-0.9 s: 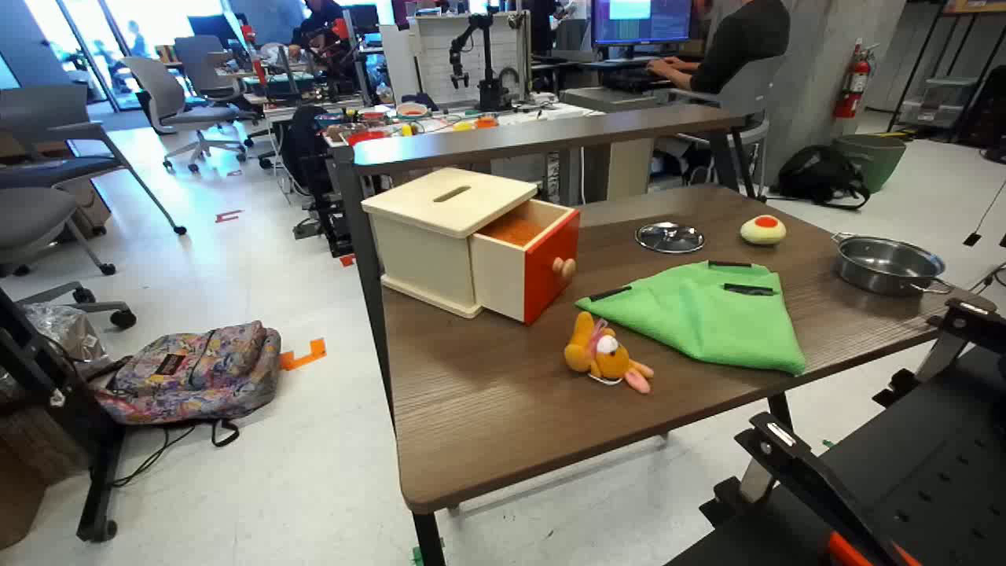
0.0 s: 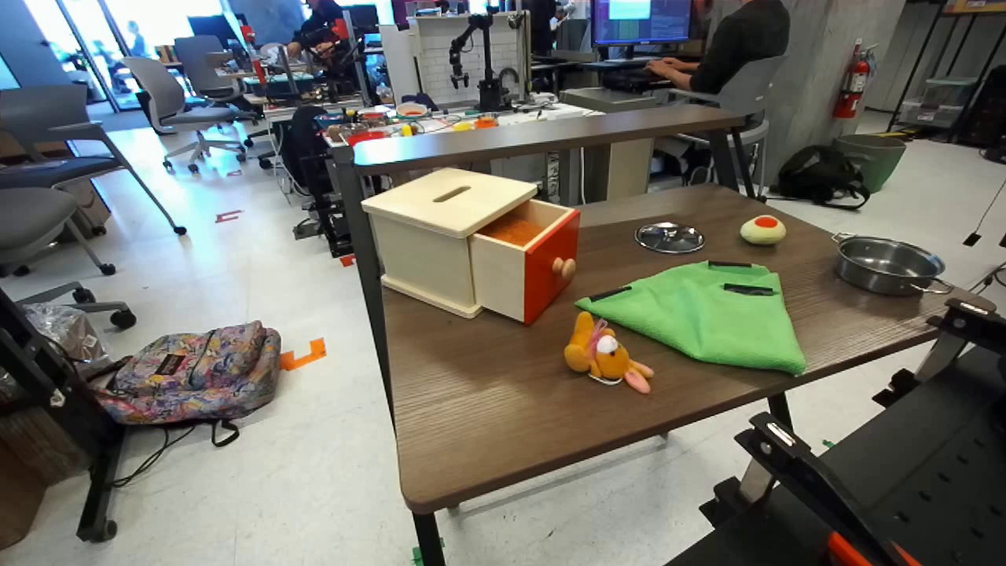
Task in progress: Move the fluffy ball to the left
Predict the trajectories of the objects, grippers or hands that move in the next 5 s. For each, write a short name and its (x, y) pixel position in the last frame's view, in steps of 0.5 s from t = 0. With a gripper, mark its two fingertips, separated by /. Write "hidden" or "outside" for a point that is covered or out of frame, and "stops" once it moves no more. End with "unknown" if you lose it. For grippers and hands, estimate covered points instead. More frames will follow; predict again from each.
pale yellow fluffy ball with red spot: (762, 230) (762, 230) (762, 230) (762, 230) (768, 227) (769, 224) (773, 204) (768, 179) (712, 201) (673, 195) (633, 189)
gripper: outside (899, 69)/(854, 70) (852, 140)/(807, 149) (810, 192)/(765, 203) (790, 217)/(754, 230) (776, 230)/(763, 235) (777, 210)/(770, 213) (772, 183)/(766, 186) (716, 205)/(711, 209) (654, 172)/(648, 177) (626, 176)/(620, 179)

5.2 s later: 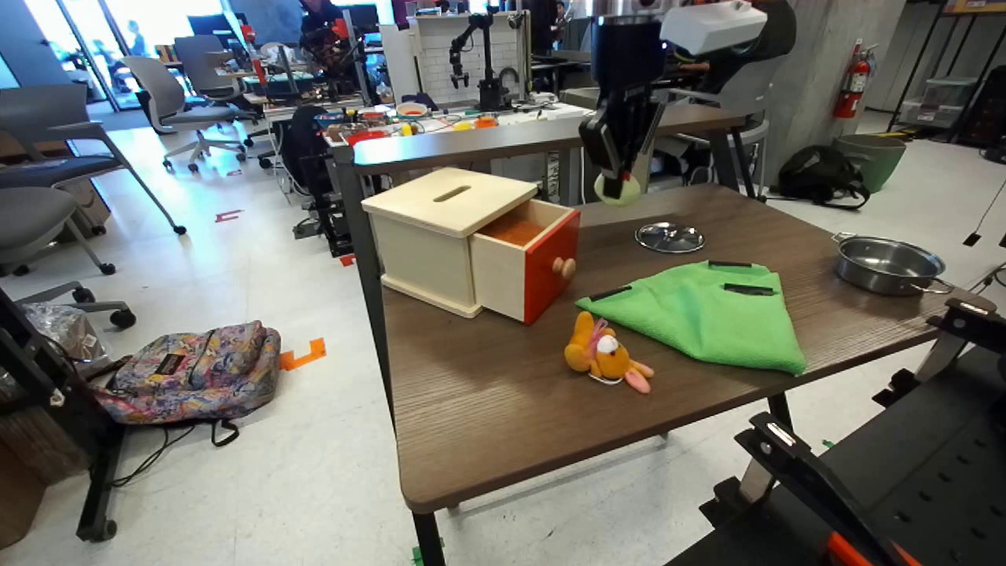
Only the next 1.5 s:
pale yellow fluffy ball with red spot: (618, 187) (613, 204) (608, 221) (604, 237)
gripper: (620, 191)/(614, 194) (612, 220)/(607, 224) (611, 232)/(601, 238) (621, 213)/(590, 232)

